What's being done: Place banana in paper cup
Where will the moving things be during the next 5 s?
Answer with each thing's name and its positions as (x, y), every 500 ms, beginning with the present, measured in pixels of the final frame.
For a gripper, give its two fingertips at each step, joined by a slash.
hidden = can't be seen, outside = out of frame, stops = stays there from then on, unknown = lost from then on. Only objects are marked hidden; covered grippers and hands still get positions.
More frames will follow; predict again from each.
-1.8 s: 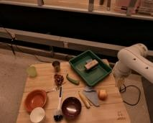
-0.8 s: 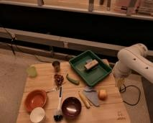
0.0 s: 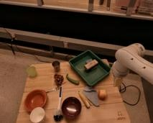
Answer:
robot's right gripper: (116, 87)/(112, 73) (108, 86)/(103, 73) (106, 85)/(100, 72) (101, 85)/(94, 73) (100, 88)/(93, 76) (101, 89)/(93, 78) (101, 91)/(92, 80) (101, 92)/(91, 82) (100, 92)/(90, 83) (99, 92)/(89, 83) (101, 95)/(88, 84)

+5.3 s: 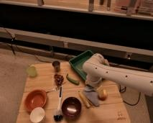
robot's right gripper: (101, 97)/(88, 85) (97, 105)/(84, 93) (91, 112)/(79, 99) (89, 110)/(76, 98) (87, 107)/(75, 96) (88, 103)/(76, 92) (89, 103)/(77, 92) (87, 100)/(79, 93) (84, 95)/(82, 93) (88, 97)/(79, 89) (89, 95)/(77, 85)

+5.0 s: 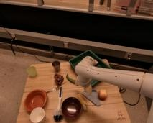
yellow banana: (82, 102) (83, 102) (83, 102) (83, 102) (83, 102) (83, 102) (83, 102) (83, 101) (82, 99) (82, 97) (82, 96)
robot's right gripper: (89, 95)/(77, 85) (90, 95)/(75, 87) (92, 99)/(77, 91) (91, 104)/(76, 96) (90, 107)/(75, 99) (90, 108)/(74, 100) (88, 107)/(76, 101) (82, 103)/(80, 102) (81, 100)/(80, 100) (81, 98)/(80, 98) (82, 97)/(80, 96)

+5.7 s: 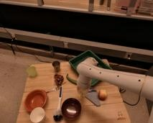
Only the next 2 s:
yellow banana: (81, 94) (78, 95) stops
robot's right gripper: (88, 98)/(76, 91) (88, 97)/(75, 89) (85, 96)/(76, 92) (86, 98)/(70, 92) (84, 96)/(69, 94)

